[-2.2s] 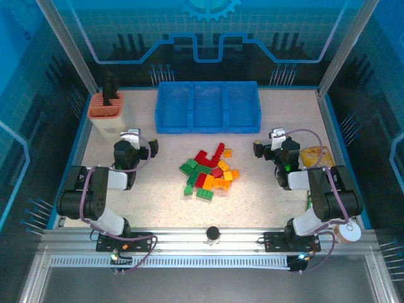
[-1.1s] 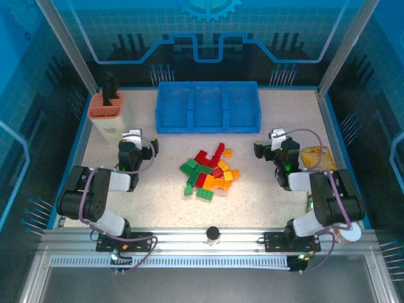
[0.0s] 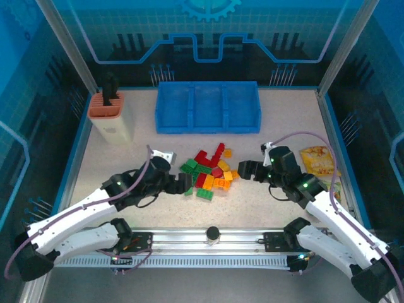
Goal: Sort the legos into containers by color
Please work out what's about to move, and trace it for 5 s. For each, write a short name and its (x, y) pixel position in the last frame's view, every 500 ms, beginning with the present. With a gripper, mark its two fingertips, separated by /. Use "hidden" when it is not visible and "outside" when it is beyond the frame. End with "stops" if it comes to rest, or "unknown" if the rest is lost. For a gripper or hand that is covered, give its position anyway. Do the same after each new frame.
small green square brick: (188, 191) hidden hidden hidden hidden hidden hidden hidden hidden (176, 114) (175, 112)
robot's left gripper: (169, 176)/(188, 179) (173, 188)/(190, 190) (171, 189)/(188, 190) (178, 188)/(193, 190) (179, 189)/(192, 191) (180, 190)/(192, 192) (181, 189)/(190, 191) (176, 162)/(186, 162) (167, 117)/(175, 115) (166, 113)/(185, 110) (158, 124)/(181, 123)
robot's right gripper: (240, 166)/(258, 168) (233, 176)/(249, 177) (234, 177)/(250, 177) (235, 175)/(251, 176) (234, 175)/(249, 175) (235, 174)/(250, 175) (238, 175)/(252, 176) (238, 175)/(252, 176) (237, 176)/(250, 177) (236, 177)/(250, 178) (216, 191)/(232, 184)

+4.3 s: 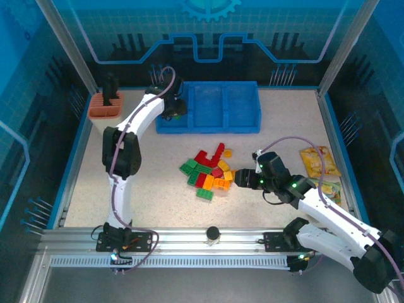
wide green brick: (205, 194) (205, 194) hidden hidden hidden hidden (174, 134) (173, 125) (171, 109) (178, 111) (181, 114)
robot's left gripper: (169, 114)/(181, 112) (169, 108)/(192, 107) (151, 171)/(171, 170) (145, 180)/(164, 179) (144, 180)/(164, 180) (143, 176)/(163, 179) stops
robot's right gripper: (237, 176)/(250, 177) (229, 185)/(243, 182) (202, 199)/(216, 189) (201, 204)/(215, 192) (203, 202)/(214, 192) (204, 205)/(208, 200) (185, 175)/(190, 171) (170, 124)/(175, 121) (170, 115)/(175, 113) (166, 109)/(181, 105) (184, 103)/(199, 99)

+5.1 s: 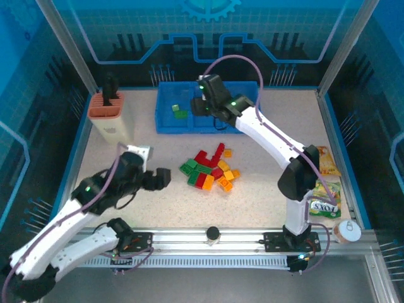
blue three-compartment tray: (208, 107) (208, 107) (208, 107) (208, 107) (203, 122) (204, 125) stops
small green square brick: (175, 108) hidden hidden hidden hidden hidden (169, 126) stops
wide green brick: (181, 114) hidden hidden hidden hidden (175, 133) stops
long green brick: (193, 178) (193, 178) (193, 178) (193, 178) (192, 179) (192, 179) (192, 179) (192, 179) (186, 176) stops
red rectangular brick: (201, 181) (201, 181) (201, 181) (201, 181) (199, 183) (199, 183) (199, 183) (198, 182) (192, 180) stops
orange rectangular brick: (208, 182) (208, 182) (208, 182) (208, 182) (208, 185) (208, 185) (208, 185) (206, 185) (198, 184) stops
orange hollow lego piece: (225, 184) (225, 184) (225, 184) (225, 184) (225, 184) (225, 184) (225, 184) (218, 185) (210, 184) hidden hidden
round orange lego piece: (227, 153) (227, 153) (227, 153) (227, 153) (235, 160) (236, 162) hidden hidden (236, 162) stops
robot's left gripper: (147, 170)/(168, 173) (183, 111)/(201, 111) (182, 112)/(199, 112) (186, 120)/(193, 121) (182, 138)/(187, 138) (174, 133)/(192, 133) (166, 140)/(185, 140) (162, 179)/(180, 181) (156, 184)/(174, 184) (156, 185)/(173, 185) (151, 186)/(169, 186)
robot's right gripper: (196, 105)/(210, 103) (215, 106)/(229, 106) (217, 115)/(229, 115) (221, 116)/(226, 115) (220, 131)/(224, 131) (219, 137)/(231, 137) (220, 162)/(234, 160) (221, 187)/(235, 183) (212, 195)/(225, 190) (202, 192)/(215, 187) (207, 183)/(215, 181)

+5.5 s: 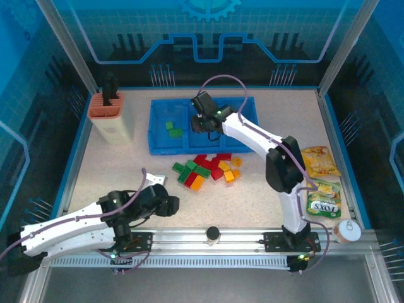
robot's left gripper: (158, 199)/(175, 202) (159, 197)/(177, 198) (171, 177)/(184, 176) (175, 178)/(184, 177) (180, 177)/(184, 176) (175, 174)/(184, 173) (174, 178)/(185, 178) stops
robot's right gripper: (196, 126)/(204, 124) (195, 127)/(209, 124) (209, 142)/(223, 138) (226, 162)/(240, 160) (227, 161)/(241, 159) (228, 167)/(242, 165) (214, 173)/(228, 168) (212, 176)/(223, 171) (214, 170)/(221, 167) (240, 130)/(247, 130) (236, 129)/(250, 129)

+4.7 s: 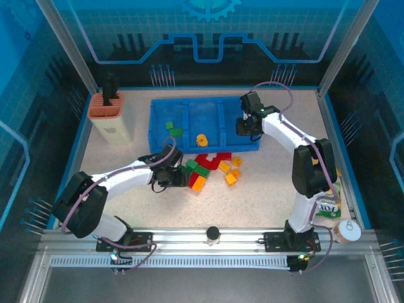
long green brick: (186, 174) (187, 174) (186, 176) (179, 182) (179, 182) hidden hidden hidden (175, 141) hidden hidden
robot's left gripper: (173, 182)/(185, 182) (172, 178)/(183, 177) (172, 177)/(182, 176) (163, 178)/(177, 177) (166, 182)/(180, 183) (169, 184)/(182, 186) (174, 170)/(180, 171) (170, 135)/(176, 135) (162, 136)/(179, 135) (165, 171)/(183, 171) (170, 172)/(187, 172)
robot's right gripper: (241, 131)/(248, 130) (235, 131)/(249, 130) (236, 140)/(250, 140) (231, 140)/(245, 139) (233, 145)/(247, 145) (235, 151)/(249, 151) (237, 156)/(250, 157) (235, 160)/(248, 160) (240, 159)/(254, 160) (241, 159)/(255, 159) (247, 163)/(261, 163)

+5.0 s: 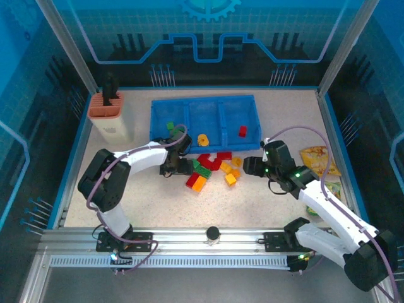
yellow-orange square brick: (230, 179) (230, 179) (230, 179) (230, 179) (230, 179) (230, 179) hidden hidden hidden hidden (213, 138)
robot's left gripper: (170, 172)/(187, 172) (175, 168)/(185, 169) (171, 156)/(182, 156) (164, 134)/(175, 132) (158, 131)/(176, 128) (164, 179)/(180, 179) (162, 187)/(178, 187) (161, 187)/(178, 186) (165, 188)/(181, 188) (167, 193)/(182, 194) (172, 189)/(185, 191)
robot's right gripper: (247, 163)/(261, 164) (248, 165)/(262, 166) (247, 165)/(261, 166) (244, 168)/(258, 168) (243, 171)/(257, 172) (226, 175)/(239, 172) (225, 182)/(237, 178) (223, 182)/(229, 180) (204, 136)/(210, 134) (201, 136)/(215, 132) (207, 146)/(222, 142)

